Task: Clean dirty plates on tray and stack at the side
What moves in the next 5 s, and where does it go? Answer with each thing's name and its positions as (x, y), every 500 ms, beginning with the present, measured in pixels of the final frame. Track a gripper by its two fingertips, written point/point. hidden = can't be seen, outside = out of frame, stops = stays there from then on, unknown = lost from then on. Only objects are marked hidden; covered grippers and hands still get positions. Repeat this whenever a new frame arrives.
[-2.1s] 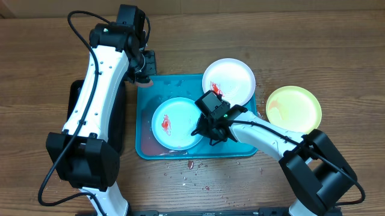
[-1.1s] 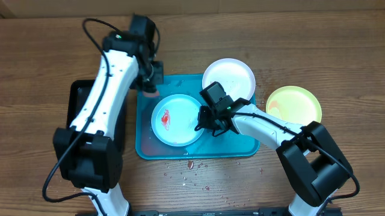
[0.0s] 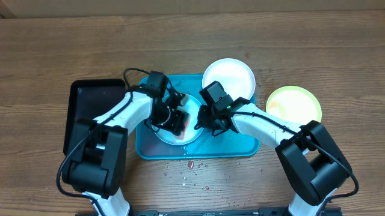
pink and green sponge: (181, 125) (166, 117) (171, 123) (177, 130) (175, 130) (172, 130) (169, 129) (167, 128) (167, 130) (169, 119) (157, 94)
robot's left gripper: (184, 129)/(184, 129) (165, 111)/(165, 111) (163, 121)/(163, 121) (180, 109)/(180, 109) (155, 122)/(155, 122) (185, 122)/(185, 122) (155, 117)/(155, 117) (182, 119)/(182, 119) (156, 127)/(156, 127) (184, 112)/(184, 112) (155, 84)/(155, 84)

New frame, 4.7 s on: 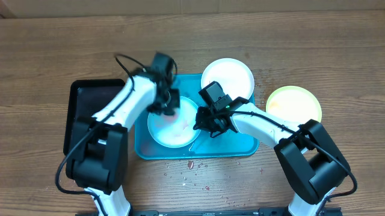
light blue plate: (174, 122) (182, 126) (203, 126) (209, 111) (200, 103) (201, 100) (220, 103) (271, 98) (297, 107) (293, 111) (294, 111)
pink and green sponge: (170, 112) (154, 90) stops
robot's left gripper: (171, 109)/(171, 109) (154, 84)/(155, 84) (154, 84)/(154, 84) (154, 83)/(154, 83) (154, 83)/(154, 83) (154, 83)/(154, 83) (154, 83)/(154, 83) (154, 83)/(155, 83) (156, 82)/(156, 82) stops
robot's right gripper: (203, 124)/(203, 124) (211, 126)/(211, 126) (230, 129)/(230, 129) (240, 114)/(241, 114) (231, 113)/(231, 113) (231, 111)/(231, 111) (250, 116)/(250, 116) (295, 113)/(295, 113) (320, 129)/(320, 129) (306, 110)/(314, 118) (254, 93)/(264, 98)

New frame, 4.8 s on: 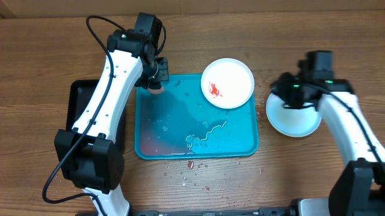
white plate: (228, 83) (226, 83) (218, 93) (202, 108) (200, 109) (193, 102) (195, 107) (196, 107) (194, 106) (193, 106) (190, 108)
pink and green sponge: (156, 88) (157, 88) (157, 88) (157, 88) (157, 88) (157, 88) (157, 88) (159, 89) (167, 94) (174, 105) (173, 114)
robot's left gripper: (156, 81)/(156, 81) (157, 81)/(157, 81) (157, 81)/(157, 81) (157, 81)/(157, 81) (157, 81)/(157, 81) (157, 81)/(158, 81) (157, 81)/(157, 81) (157, 81)/(158, 81) (167, 82)/(167, 82) (177, 102)/(177, 102) (177, 107)/(177, 107)
robot's right gripper: (270, 87)/(280, 94) (249, 97)/(255, 100) (245, 103)/(246, 104) (220, 124)/(227, 125) (215, 90)/(227, 87) (217, 91)/(219, 90) (221, 112)/(223, 112) (216, 110)/(224, 112) (220, 112)/(220, 112) stops

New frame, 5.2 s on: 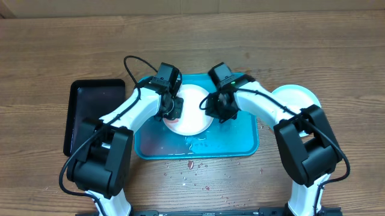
white plate: (188, 110) (180, 118) (177, 119) stops
pink and green sponge: (171, 116) (172, 121) (173, 117) (163, 120) (181, 115) (183, 115) (185, 114) (161, 123) stops
robot's left gripper: (172, 113)/(172, 113) (174, 118)/(175, 118) (167, 119)/(168, 119) (158, 119)/(158, 119) (178, 115)/(178, 115) (160, 123)/(160, 123) (184, 116)/(184, 116) (153, 120)/(153, 120) (175, 129)/(175, 129) (180, 111)/(180, 111) (161, 123)/(161, 123)
robot's right gripper: (215, 116)/(215, 116) (208, 122)/(208, 122) (204, 125)/(204, 125) (204, 125)/(204, 125) (204, 125)/(204, 125) (204, 125)/(204, 125) (204, 125)/(204, 125) (204, 125)/(204, 125) (205, 122)/(205, 122) stops

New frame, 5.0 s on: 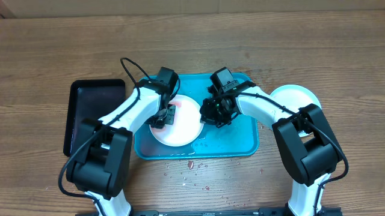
white plate: (176, 121) (176, 117) (176, 119) (176, 119) (176, 116) (177, 117) (177, 117) (196, 114) (217, 108) (220, 97) (217, 84)
pink and green sponge: (158, 124) (183, 110) (161, 120) (172, 124) (162, 117) (172, 119) (182, 120) (171, 95) (171, 94) (172, 99) (172, 101)
robot's left gripper: (161, 123)/(161, 123) (184, 110)/(185, 110) (155, 119)/(155, 119) (177, 121)/(177, 121) (157, 109)/(157, 109) (185, 115)/(185, 115) (184, 128)/(184, 128) (168, 87)/(168, 87) (172, 95)/(172, 95) (171, 104)/(172, 104) (171, 103)/(172, 103)
robot's right gripper: (204, 121)/(204, 121) (204, 121)/(204, 121) (204, 122)/(204, 122) (204, 122)/(204, 122) (204, 122)/(204, 122) (204, 122)/(205, 122) (204, 122)/(204, 122) (223, 123)/(223, 123) (249, 114)/(249, 114) (248, 105)/(249, 105) (244, 96)/(244, 96)

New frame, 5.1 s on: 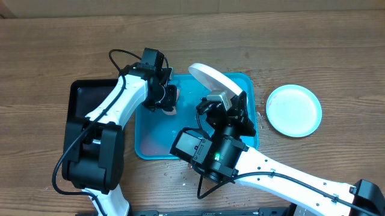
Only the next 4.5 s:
white plate: (216, 82) (220, 84) (248, 92) (294, 90) (292, 102) (290, 110) stops
pink and green sponge: (172, 101) (172, 101) (172, 101) (167, 101) (143, 98) (114, 106) (109, 121) (114, 123) stops
robot's left gripper: (172, 103)/(172, 103) (171, 103)/(172, 103) (172, 103)/(172, 103) (172, 102)/(172, 102) (155, 87)/(155, 87) (105, 99)/(106, 99) (110, 123)/(110, 123) (94, 109)/(110, 105) (95, 85)/(128, 79) (99, 84)/(132, 77)
robot's right gripper: (245, 96)/(245, 96) (243, 99)/(243, 99) (272, 105)/(272, 105) (319, 113)/(319, 113) (304, 121)/(318, 134) (289, 96)/(311, 112) (256, 94)/(283, 105) (256, 96)/(283, 106) (268, 92)/(302, 102) (287, 108)/(326, 115)

